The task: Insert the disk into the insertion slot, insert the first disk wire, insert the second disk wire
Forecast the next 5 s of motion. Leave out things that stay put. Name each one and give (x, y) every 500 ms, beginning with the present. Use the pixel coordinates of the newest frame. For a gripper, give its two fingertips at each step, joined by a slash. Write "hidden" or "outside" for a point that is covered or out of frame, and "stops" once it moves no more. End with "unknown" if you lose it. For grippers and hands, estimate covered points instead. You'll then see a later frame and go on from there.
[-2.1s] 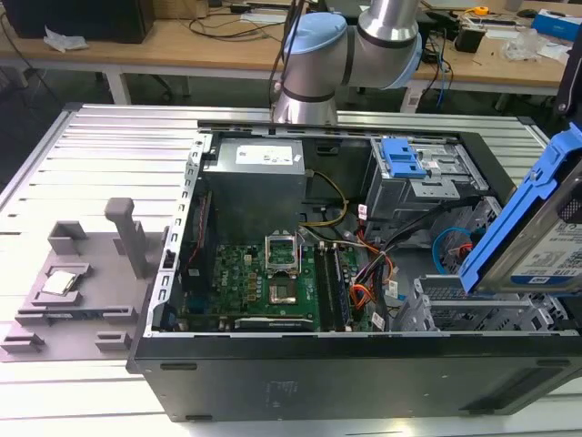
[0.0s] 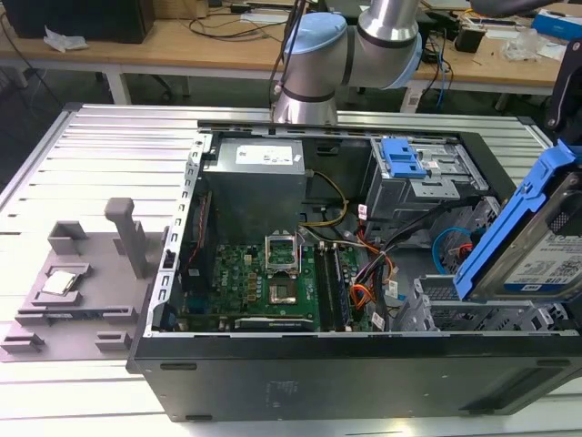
hard disk in blue caddy: (558, 232) (550, 233) (542, 234) (534, 235) (525, 236) (519, 239) (515, 243) (511, 246) (507, 250) (504, 254) (501, 257)
gripper: (547, 196)/(566, 221) (541, 199)/(559, 224) (527, 202)/(544, 226) (517, 203)/(533, 226) (510, 204)/(525, 226) (507, 205)/(521, 227) (501, 210)/(515, 232) (496, 217)/(509, 239) (494, 220)/(507, 241) (492, 223)/(505, 244) (490, 226)/(502, 248)

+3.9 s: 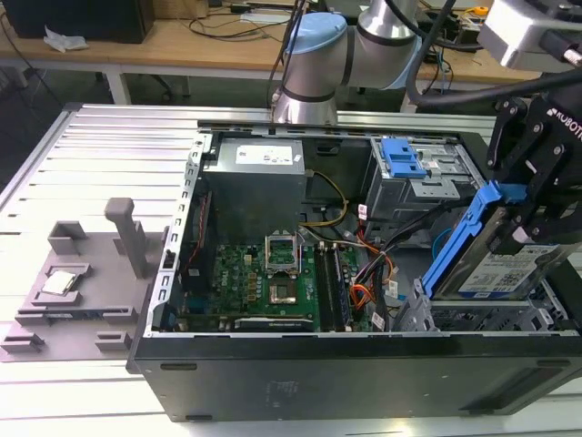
hard disk in blue caddy: (507, 249) (505, 253) (502, 256) (499, 260) (495, 265) (492, 269) (486, 276) (477, 288) (468, 300) (458, 312) (453, 319)
gripper: (494, 219)/(508, 241) (492, 222)/(506, 244) (490, 225)/(503, 247) (488, 229)/(500, 250) (484, 234)/(496, 256) (484, 234)/(496, 256) (483, 232)/(498, 258) (483, 232)/(498, 258) (489, 245)/(490, 245) stops

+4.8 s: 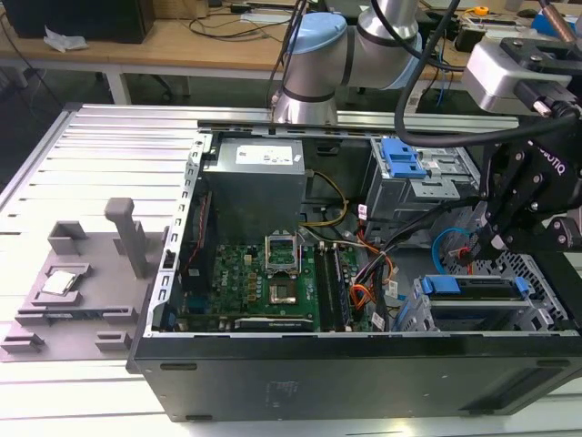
gripper: (489, 245)/(489, 246) (491, 242)/(492, 243) (491, 242)/(491, 243) (485, 250)/(485, 251) (487, 255)/(487, 256) (492, 260)/(492, 260) (492, 260)/(493, 260) (492, 260)/(493, 260) (488, 253)/(497, 268) (507, 253)/(516, 269) (516, 246)/(525, 261)

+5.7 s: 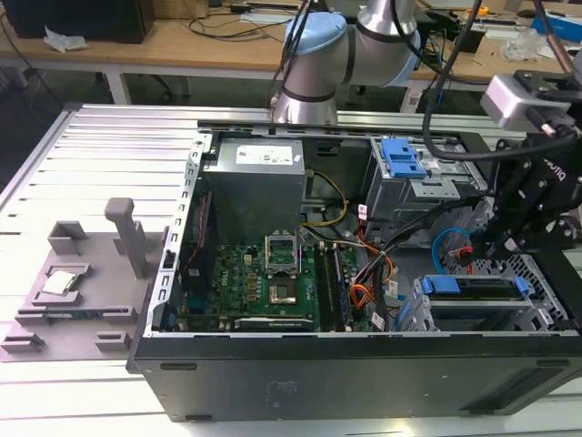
red power cable: (467, 254) (467, 254) (467, 255) (468, 258) (470, 260) (472, 263) stops
gripper: (495, 232)/(504, 246) (489, 236)/(498, 250) (491, 240)/(495, 247) (493, 242)/(496, 249) (500, 257)/(504, 263) (501, 260)/(505, 267) (501, 262)/(505, 269) (501, 264)/(505, 270) (502, 265)/(505, 271) stops

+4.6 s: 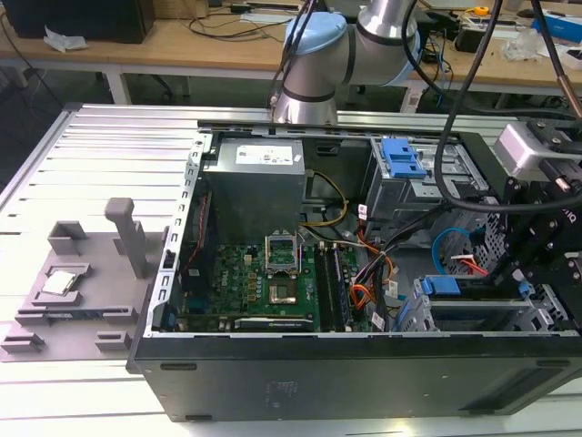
gripper: (503, 266)/(507, 272) (503, 269)/(507, 275) (508, 259)/(515, 271) (520, 251)/(520, 253) (523, 243)/(523, 244) (522, 243)/(523, 244) (522, 243)/(522, 244) (522, 243)/(522, 244) (516, 234)/(529, 253) (501, 223)/(513, 241) (473, 222)/(485, 241)

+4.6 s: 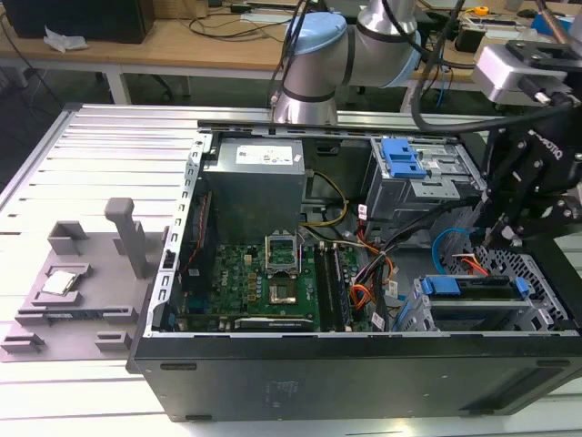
blue data cable: (448, 243) (448, 243) (449, 244) (449, 246) (450, 249) (451, 255) stops
gripper: (497, 221)/(509, 239) (473, 223)/(485, 241) (472, 225)/(485, 243) (476, 231)/(480, 237) (483, 244)/(486, 249) (484, 257)/(487, 262) (484, 262)/(487, 267) stops

